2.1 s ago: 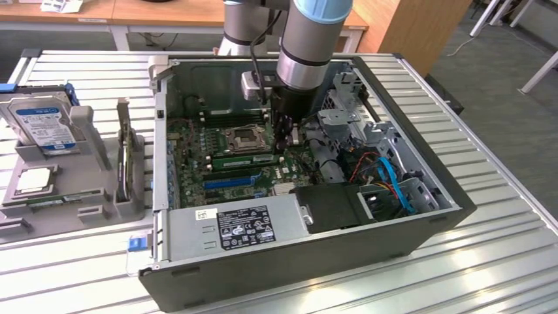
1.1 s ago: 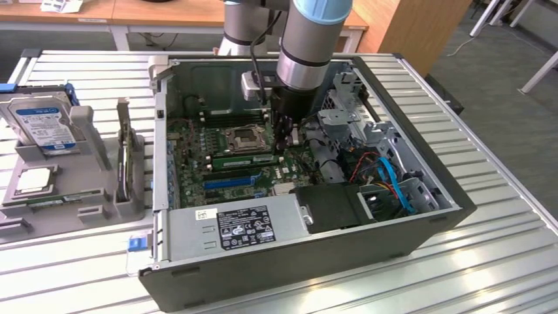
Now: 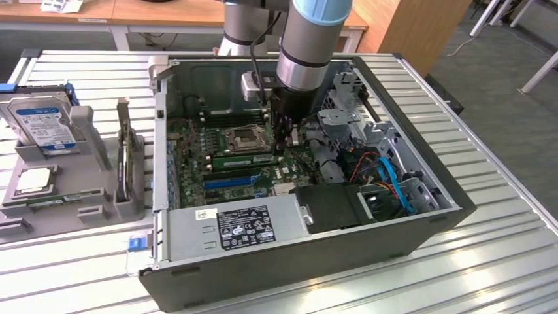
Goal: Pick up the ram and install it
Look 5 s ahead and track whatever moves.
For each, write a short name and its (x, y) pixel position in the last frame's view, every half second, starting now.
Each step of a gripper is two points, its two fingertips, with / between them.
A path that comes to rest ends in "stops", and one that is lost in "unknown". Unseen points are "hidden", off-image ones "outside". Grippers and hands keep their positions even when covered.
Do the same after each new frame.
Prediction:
black robot gripper: (279, 155)/(278, 153) (280, 153)/(279, 150) (280, 150)/(279, 147) (281, 147)/(280, 145) (282, 145)/(281, 142) (281, 144)/(280, 141) (280, 144)/(279, 141) (276, 144)/(275, 142) (269, 145)/(269, 142) (264, 146)/(264, 143) (258, 148)/(257, 145)

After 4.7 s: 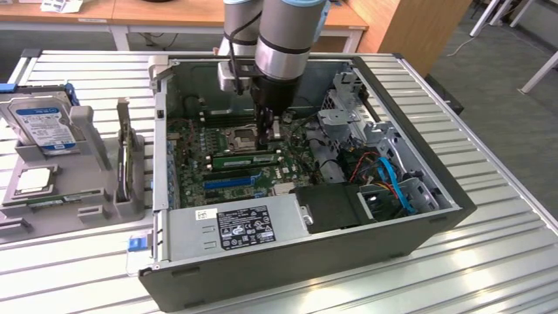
black robot gripper: (262, 147)/(262, 144) (255, 148)/(254, 146) (249, 150)/(248, 147) (242, 150)/(242, 148) (236, 151)/(236, 149) (233, 152)/(233, 150) (232, 153)/(232, 150) stops

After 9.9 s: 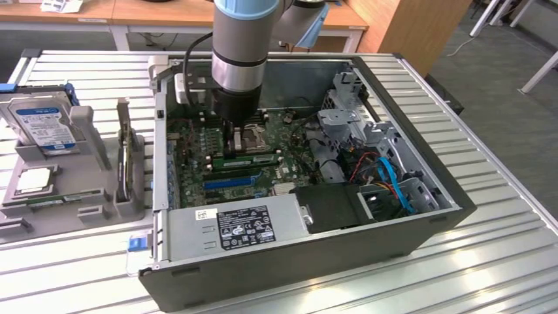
black robot gripper: (229, 159)/(229, 156) (229, 159)/(229, 157) (229, 160)/(229, 157) (229, 160)/(229, 157) (229, 160)/(229, 158) (229, 160)/(229, 158) (229, 158)/(229, 156) (229, 156)/(229, 154) (229, 153)/(229, 151) (230, 150)/(230, 147) (230, 147)/(230, 144)

